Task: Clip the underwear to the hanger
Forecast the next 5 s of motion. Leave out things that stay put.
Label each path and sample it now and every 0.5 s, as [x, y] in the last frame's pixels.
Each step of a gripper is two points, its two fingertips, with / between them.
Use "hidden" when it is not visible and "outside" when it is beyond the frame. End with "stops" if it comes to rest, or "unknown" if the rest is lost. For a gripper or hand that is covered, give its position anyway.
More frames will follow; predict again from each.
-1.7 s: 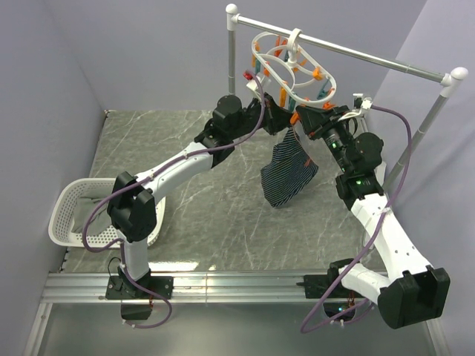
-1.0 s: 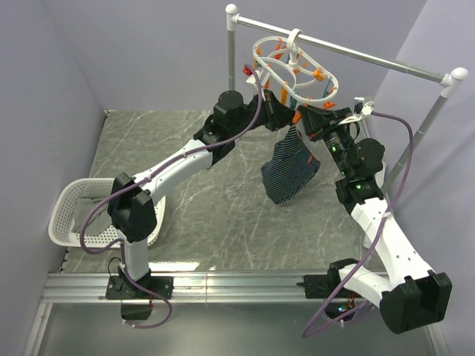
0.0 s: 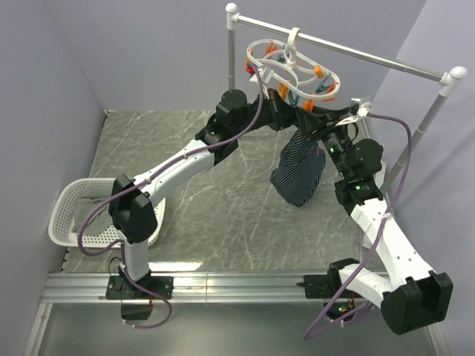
navy striped underwear: [299, 169] [296, 169] [293, 170] [290, 172] [281, 169] [302, 136] [289, 156] [296, 148] stops
white oval clip hanger: [293, 71] [292, 70] [291, 70] [290, 70] [289, 69] [283, 56] [283, 56] [291, 53] [288, 54] stops
robot's left gripper: [306, 114]/[306, 114] [306, 114]/[306, 114] [302, 116]/[303, 116] [289, 115]/[294, 117] [272, 112]/[280, 115] [254, 113]/[262, 119] [256, 108]/[262, 113] [258, 109]/[261, 113] [258, 92]/[260, 94] [273, 86]/[280, 96] [273, 95]/[281, 96]
robot's right gripper: [297, 107]/[306, 105] [291, 111]/[312, 106] [294, 125]/[315, 119] [310, 133]/[330, 129] [316, 121]/[335, 118] [325, 102]/[343, 98] [331, 88]/[345, 85] [329, 77]/[341, 75] [329, 80]/[334, 80] [325, 86]/[330, 86] [346, 93]/[360, 93]

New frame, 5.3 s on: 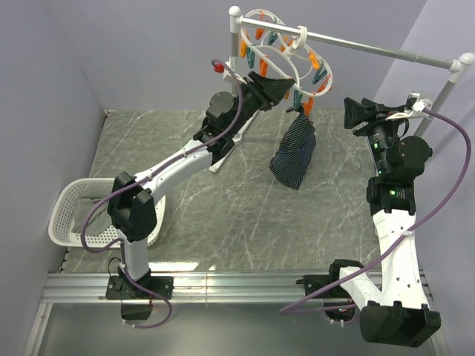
navy striped underwear: [294, 151] [298, 151] [296, 151] [288, 161] [281, 169] [288, 160] [284, 158] [283, 149] [281, 148] [280, 150] [278, 158]
white oval clip hanger: [286, 56] [287, 56] [287, 53] [290, 58] [292, 65] [291, 65] [298, 59] [301, 59] stops
robot's left gripper: [285, 83]/[292, 80] [283, 82]/[290, 77] [287, 75]/[287, 75] [279, 75]/[279, 75] [282, 83]/[282, 83] [281, 84]/[281, 83] [273, 97]/[276, 91] [264, 103]/[269, 108] [296, 113]/[298, 122] [309, 111]/[311, 122] [309, 101]/[312, 111]
robot's right gripper: [348, 97]/[363, 98] [349, 96]/[366, 97] [346, 96]/[362, 97] [341, 93]/[355, 96] [332, 93]/[339, 98] [322, 95]/[327, 99] [324, 91]/[325, 93] [324, 93]/[325, 95] [321, 96]/[322, 98] stops

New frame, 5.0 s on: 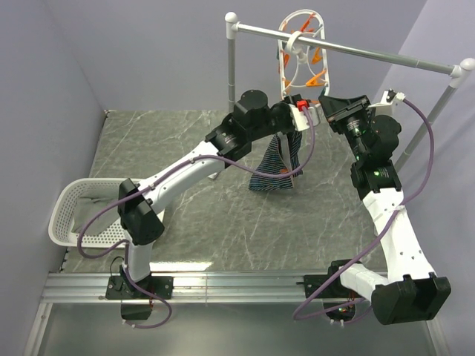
navy striped underwear: [278, 158] [277, 154] [270, 148] [264, 146] [264, 145] [264, 145] [264, 145] [263, 145] [264, 147] [262, 150] [261, 152]
white oval clip hanger: [304, 61] [302, 59] [297, 59] [295, 60] [296, 62] [296, 63] [296, 63] [295, 65] [291, 68] stops
robot's left gripper: [309, 101]/[312, 111] [312, 108]/[312, 110] [298, 103]/[299, 105] [290, 105]/[290, 106] [287, 106]/[287, 108] [286, 107]/[286, 108] [285, 106]/[285, 108] [281, 100]/[282, 112] [270, 105]/[274, 116] [281, 112]/[290, 122] [285, 104]/[294, 111]
robot's right gripper: [321, 97]/[322, 99] [320, 97]/[322, 100] [327, 97]/[340, 96] [315, 102]/[325, 95] [303, 104]/[313, 93] [298, 101]/[306, 90] [295, 103]/[298, 97] [296, 99]/[297, 97] [297, 92]/[299, 90] [294, 93]/[296, 91] [294, 95]/[296, 93]

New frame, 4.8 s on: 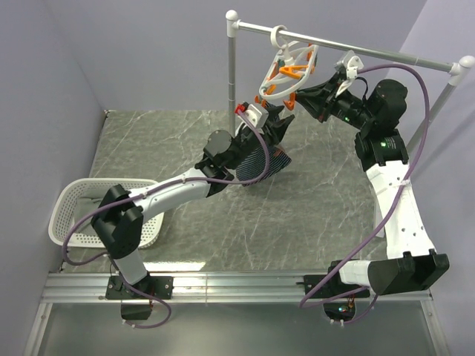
navy striped underwear: [262, 152] [260, 152] [259, 158] [262, 155] [262, 154] [266, 162] [260, 156] [256, 154] [253, 145] [254, 149] [252, 148]
robot's left gripper: [283, 107]/[293, 115] [290, 98]/[292, 100] [293, 103]/[296, 106] [294, 107]/[297, 109] [294, 108]/[296, 111] [296, 110]/[299, 113] [297, 110]/[299, 113] [284, 111]/[294, 126] [276, 144]/[271, 162] [278, 147]/[264, 170] [276, 144]/[262, 164]
robot's right gripper: [294, 94]/[296, 92] [294, 96]/[296, 94] [298, 97]/[306, 90] [291, 106]/[300, 96] [285, 112]/[295, 104] [288, 109]/[298, 102] [288, 102]/[291, 100] [286, 99]/[286, 99] [284, 99]/[285, 99] stops

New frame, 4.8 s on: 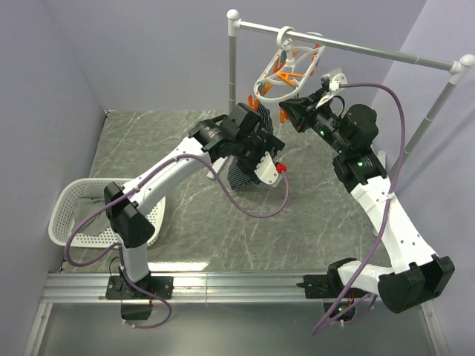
navy striped underwear: [251, 149] [253, 148] [256, 145] [257, 143] [250, 147] [260, 143] [260, 139] [259, 137] stops
robot's left gripper: [276, 146]/[262, 167] [275, 145]/[261, 165] [273, 145]/[263, 156] [264, 157]/[264, 157] [254, 148]/[254, 148] [265, 134]/[265, 134] [267, 124]/[267, 124] [263, 122]/[263, 122] [264, 120]/[264, 120] [265, 116]/[265, 116] [267, 112]/[267, 112]

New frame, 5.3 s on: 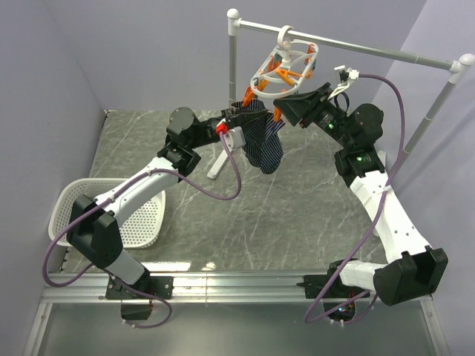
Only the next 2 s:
navy striped underwear: [260, 133] [271, 137] [279, 140] [282, 142] [282, 134]
white oval clip hanger: [284, 70] [288, 65] [286, 59] [276, 55] [278, 54]
robot's left gripper: [267, 112]/[267, 112] [267, 109]/[269, 118] [252, 115]/[258, 149] [205, 125]/[223, 146] [175, 142]/[197, 146]
robot's right gripper: [275, 99]/[281, 96] [274, 102]/[285, 98] [293, 118]/[307, 114] [304, 141]/[322, 133] [306, 162]/[327, 157]

